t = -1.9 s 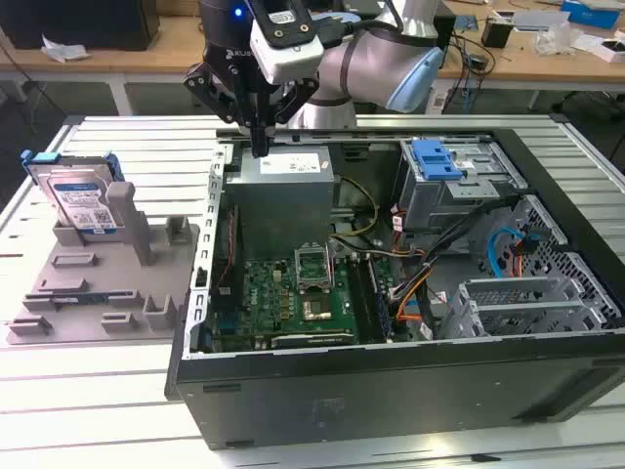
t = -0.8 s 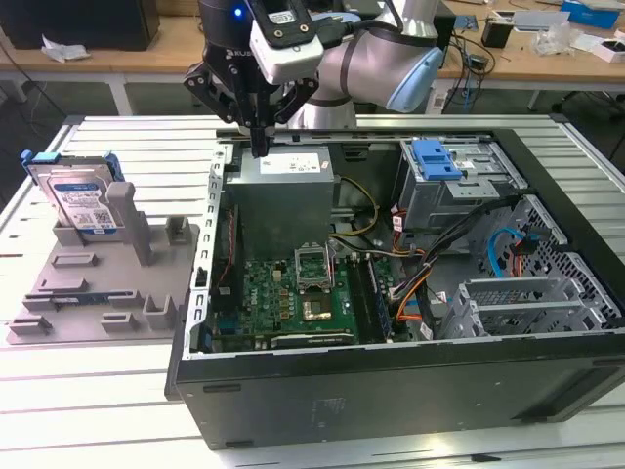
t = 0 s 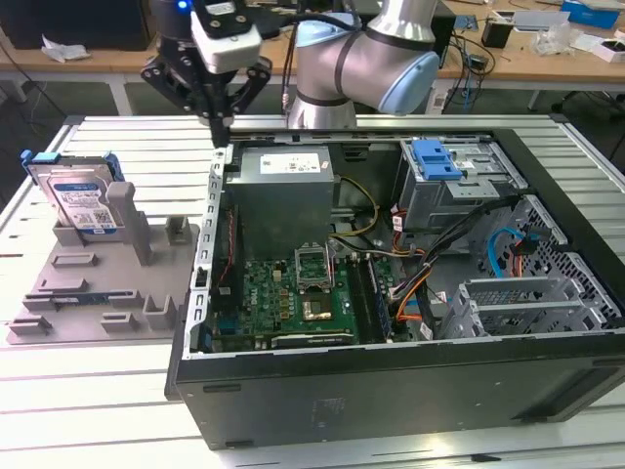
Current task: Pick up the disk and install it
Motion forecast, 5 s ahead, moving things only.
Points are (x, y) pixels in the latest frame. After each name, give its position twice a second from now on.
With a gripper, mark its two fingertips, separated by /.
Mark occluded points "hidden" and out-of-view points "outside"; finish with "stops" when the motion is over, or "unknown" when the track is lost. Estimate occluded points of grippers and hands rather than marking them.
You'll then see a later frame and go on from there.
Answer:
gripper: (225, 141)/(225, 141) (199, 140)/(199, 139) (177, 138)/(177, 138) (158, 134)/(158, 134) (143, 129)/(142, 129) (118, 126)/(117, 126) (108, 127)/(108, 127) (108, 127)/(108, 127) (108, 127)/(108, 127) (107, 127)/(106, 127) (100, 125)/(100, 125)

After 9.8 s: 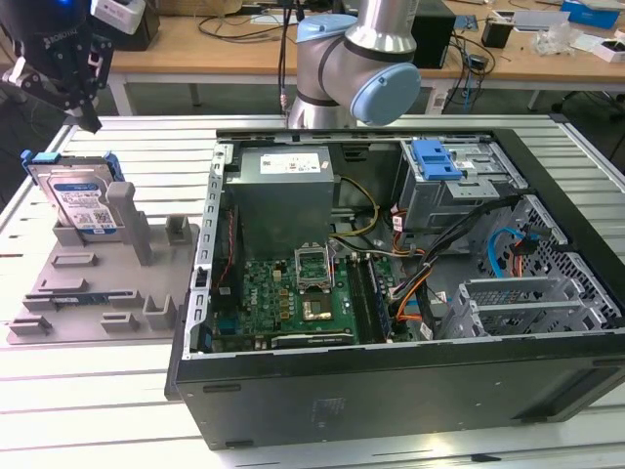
gripper: (93, 126)/(92, 126) (92, 127)/(91, 127) (91, 127)/(91, 127) (90, 127)/(90, 128) (90, 128)/(90, 128) (88, 127)/(88, 128) (87, 129)/(87, 130) (86, 131)/(85, 132) (80, 131)/(80, 132) (74, 128)/(67, 136) (68, 123)/(53, 139)

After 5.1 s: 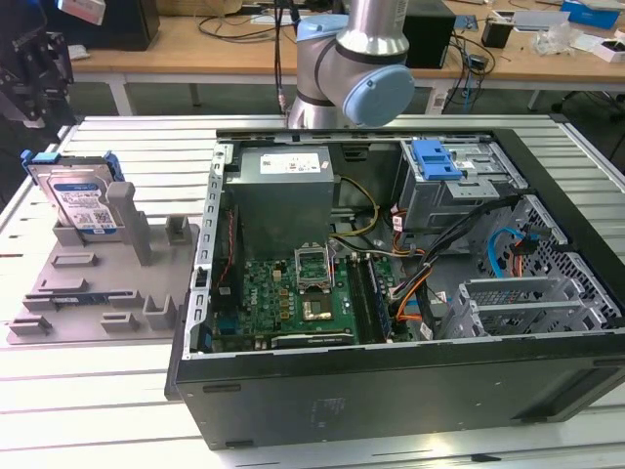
gripper: (66, 123)/(51, 139) (59, 123)/(43, 140) (55, 125)/(42, 141) (52, 126)/(40, 143) (46, 129)/(35, 145) (45, 130)/(35, 146) (45, 130)/(35, 147) (46, 131)/(36, 147) (47, 134)/(36, 150) (49, 136)/(38, 153) (52, 139)/(41, 155)

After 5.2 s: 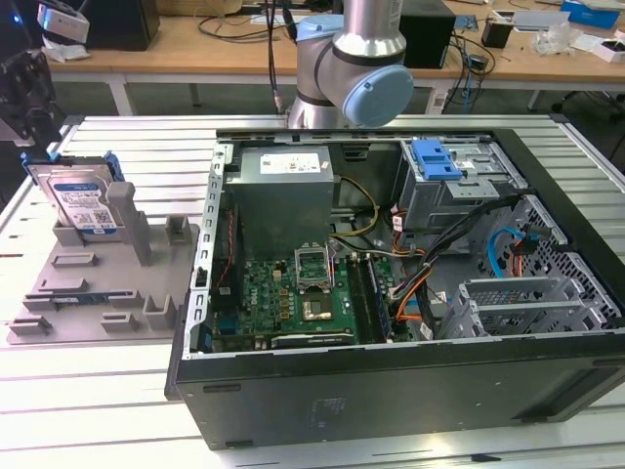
gripper: (53, 140)/(42, 157) (54, 142)/(43, 159) (53, 143)/(42, 160) (53, 146)/(42, 164) (53, 150)/(42, 167) (56, 152)/(45, 170) (58, 155)/(47, 172) (59, 158)/(49, 175) (60, 160)/(50, 177) stops

